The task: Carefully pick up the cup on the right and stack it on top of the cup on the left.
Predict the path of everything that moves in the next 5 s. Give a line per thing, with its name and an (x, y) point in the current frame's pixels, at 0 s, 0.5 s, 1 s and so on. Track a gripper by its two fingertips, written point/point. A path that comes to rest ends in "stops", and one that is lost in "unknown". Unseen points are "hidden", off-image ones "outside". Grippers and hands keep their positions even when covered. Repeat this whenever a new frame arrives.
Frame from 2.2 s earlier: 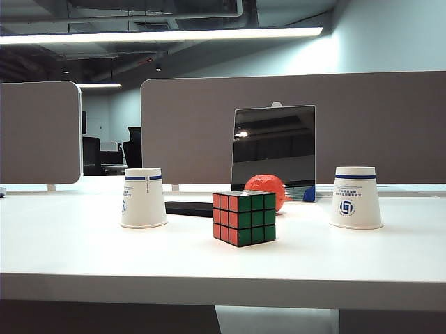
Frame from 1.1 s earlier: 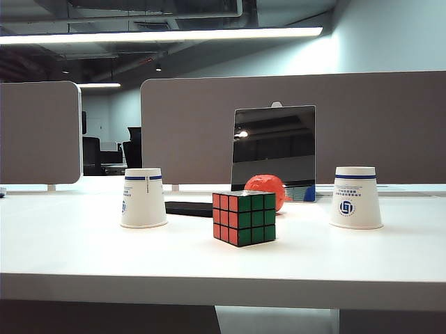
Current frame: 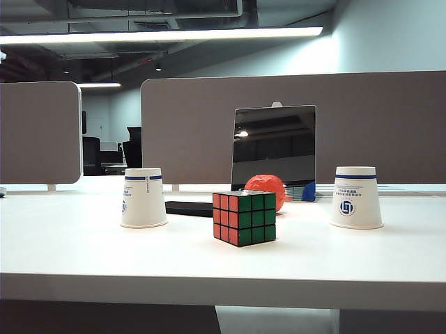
robot's right gripper: outside outside outside outside (386, 82)/(429, 93) (347, 144)/(392, 144) (342, 158)/(387, 156) (338, 153)/(381, 150) (337, 157)/(378, 155) (341, 159)/(375, 158) (338, 164)/(379, 161)

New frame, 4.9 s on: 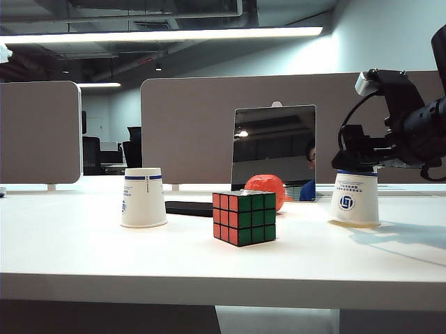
white paper cup with blue logo: (355, 195) (359, 198) (359, 198) (359, 198) (359, 198) (359, 198) (359, 197) (352, 190) (329, 164) (255, 111) (197, 95)
robot's right gripper: (336, 165)/(376, 162) (339, 161)/(379, 158) (343, 167)/(379, 164) (344, 170)/(378, 167) (346, 174)/(377, 171) (348, 174)/(376, 172) (349, 174)/(375, 172) (346, 166)/(372, 165) (325, 138)/(350, 141) (256, 84)/(278, 90) (201, 74)/(223, 82)

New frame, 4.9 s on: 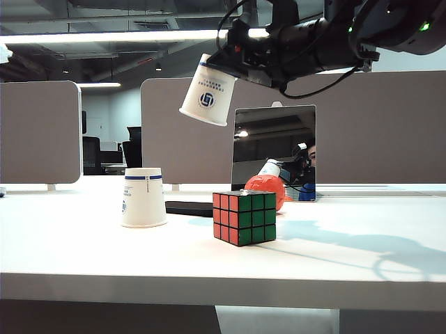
white paper cup with blue logo: (210, 91) (157, 108) (146, 133) (148, 133) (148, 143) (149, 157) (151, 176) (153, 186) stops
white paper cup with blue logo: (144, 198) (144, 198) (144, 198) (144, 198) (145, 198) (146, 198) (150, 199) stops
robot's right gripper: (210, 65)/(233, 73) (160, 81)/(184, 89) (142, 106)/(168, 113) (145, 107)/(170, 112) (147, 120)/(171, 125) (144, 137)/(169, 141) (144, 155)/(169, 159) (135, 163)/(175, 170) (135, 125)/(175, 134) (202, 75)/(227, 83) (303, 37)/(303, 37)

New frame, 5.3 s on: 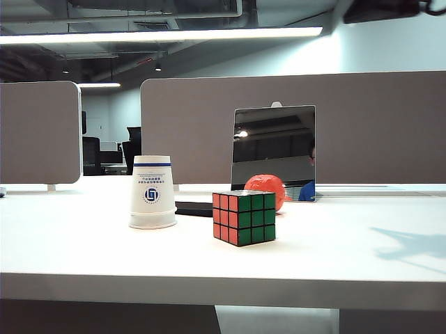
robot's right gripper: (347, 18)/(347, 18) outside outside outside outside outside outside outside outside stops

